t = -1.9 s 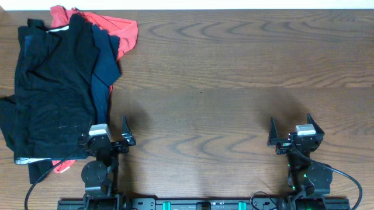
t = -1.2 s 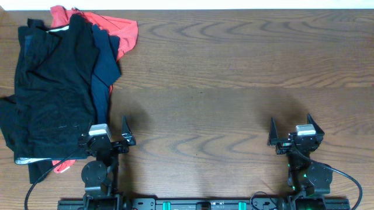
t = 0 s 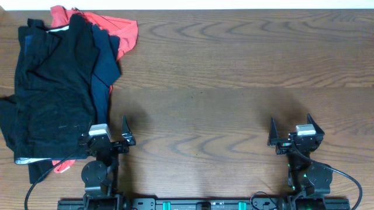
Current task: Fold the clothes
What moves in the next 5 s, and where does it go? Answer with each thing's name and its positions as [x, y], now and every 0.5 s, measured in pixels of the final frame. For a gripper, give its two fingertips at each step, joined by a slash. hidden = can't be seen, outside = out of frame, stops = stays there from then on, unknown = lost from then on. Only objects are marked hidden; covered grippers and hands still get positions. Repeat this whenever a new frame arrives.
black shorts with white lining: [57, 90] [57, 90] [57, 90] [57, 90] [57, 90] [57, 90] [57, 90] [57, 90] [59, 85] [94, 73] [151, 63]
robot's left gripper: [93, 121]/[125, 118] [93, 121]/[125, 118] [94, 120]/[126, 118] [85, 110]/[120, 107] [95, 84]/[129, 82] [30, 126]/[53, 100] [20, 169]/[27, 136] [19, 159]/[24, 138] [45, 104]/[45, 104] [196, 57]/[196, 57] [254, 90]/[254, 90]
robot's right gripper: [272, 118]/[306, 115] [273, 118]/[306, 115] [272, 114]/[307, 109] [273, 86]/[311, 74] [253, 51]/[281, 40] [241, 58]/[263, 46] [238, 60]/[260, 48] [232, 64]/[253, 52] [239, 52]/[255, 43] [272, 41]/[295, 32] [290, 41]/[315, 36]

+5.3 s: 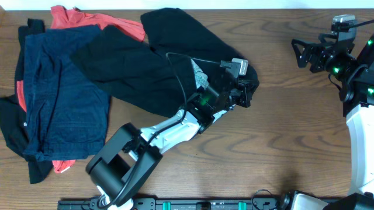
black shorts with white lining: [164, 67] [180, 76] [193, 82] [198, 83] [198, 83] [198, 83] [196, 86] [195, 98] [193, 110] stops
robot's left gripper: [262, 82]/[263, 83] [280, 92]/[284, 95] [258, 90]/[284, 106] [213, 68]/[238, 81] [209, 74]/[227, 89] [213, 87]/[213, 87] [191, 97]/[192, 97] [176, 143]/[179, 143] [161, 159]/[179, 159] [149, 104]/[171, 101] [142, 94]/[165, 92]
robot's right gripper: [293, 41]/[319, 36] [305, 41]/[332, 38] [311, 41]/[337, 39] [308, 46]/[333, 45] [306, 48]/[331, 48] [306, 49]/[331, 49] [306, 48]/[330, 49] [283, 52]/[304, 51] [252, 61]/[271, 57] [239, 61]/[256, 56] [228, 74]/[246, 68]

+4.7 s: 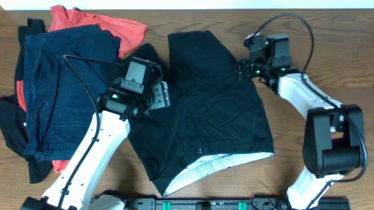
black shorts with white lining: [193, 111] [193, 111] [197, 110] [209, 106] [222, 102] [229, 99] [229, 99] [236, 97] [260, 94] stops
robot's left gripper: [143, 96]/[166, 93] [141, 94]/[165, 92] [142, 93]/[165, 92] [142, 91]/[166, 90] [141, 89]/[170, 87] [140, 89]/[170, 88] [141, 90]/[170, 89] [141, 91]/[170, 90] [147, 82]/[175, 81] [162, 67]/[187, 69] [171, 60]/[184, 61]
robot's right gripper: [231, 66]/[248, 60] [231, 74]/[245, 69] [250, 70]/[250, 70] [283, 66]/[284, 66] [254, 74]/[276, 74] [258, 105]/[278, 109] [265, 107]/[284, 112] [278, 94]/[297, 101] [312, 74]/[335, 81] [286, 34]/[311, 36] [278, 36]/[302, 37]

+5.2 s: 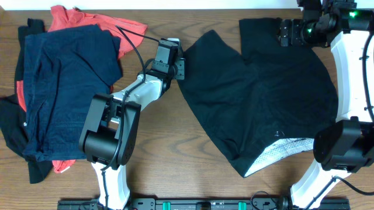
black shorts with white lining: [262, 94] [257, 97] [239, 106] [230, 112] [227, 114] [228, 113] [233, 107] [245, 91] [250, 84] stops
robot's left gripper: [172, 60]/[183, 61] [161, 74]/[162, 74] [138, 114]/[139, 114] [132, 144]/[133, 144] [132, 117]/[142, 114] [128, 105]/[145, 102] [126, 103]/[147, 101] [126, 88]/[151, 85] [144, 65]/[168, 67] [168, 59]/[190, 65] [175, 58]/[195, 64]
robot's right gripper: [276, 36]/[300, 37] [269, 37]/[292, 37] [253, 45]/[276, 44] [235, 80]/[254, 80] [233, 96]/[255, 94] [222, 117]/[244, 114] [233, 101]/[258, 98] [249, 68]/[272, 55] [245, 57]/[270, 42] [243, 72]/[267, 60] [242, 74]/[265, 62]

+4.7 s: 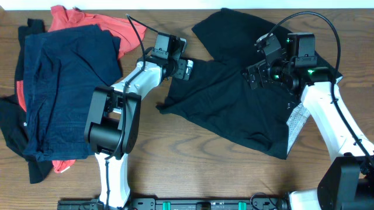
black shorts with white lining: [250, 84] [247, 83] [244, 82] [241, 80] [241, 80] [241, 80] [244, 82] [278, 88] stops
robot's left gripper: [171, 60]/[192, 67] [181, 60]/[193, 65] [178, 56]/[180, 57] [151, 45]/[176, 51] [139, 57]/[167, 63] [144, 62]/[172, 68] stops
robot's right gripper: [242, 72]/[266, 60] [241, 74]/[265, 62] [240, 76]/[263, 64] [238, 79]/[262, 72] [250, 108]/[278, 112] [248, 124]/[275, 129] [268, 124]/[294, 135] [306, 126]/[329, 145] [298, 62]/[324, 73] [246, 46]/[270, 46] [246, 47]/[269, 48]

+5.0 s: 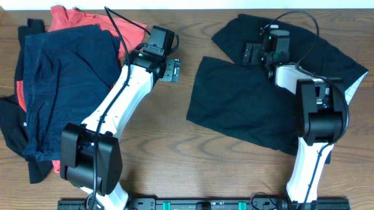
black shorts with white lining: [278, 88] [267, 94] [257, 100] [250, 105] [249, 107] [248, 110] [248, 110] [248, 110] [245, 111] [246, 113] [246, 114]
robot's left gripper: [145, 63]/[173, 69] [140, 63]/[168, 69] [125, 63]/[154, 67] [121, 66]/[150, 68] [150, 59]/[175, 62] [167, 49]/[187, 53] [178, 55]/[196, 61] [187, 60]/[190, 60] [178, 57]/[178, 57] [201, 77]/[202, 77] [204, 103]/[217, 112]
robot's right gripper: [246, 47]/[269, 48] [242, 51]/[266, 50] [211, 71]/[234, 65] [201, 93]/[223, 86] [230, 59]/[257, 54] [245, 62]/[272, 61] stops

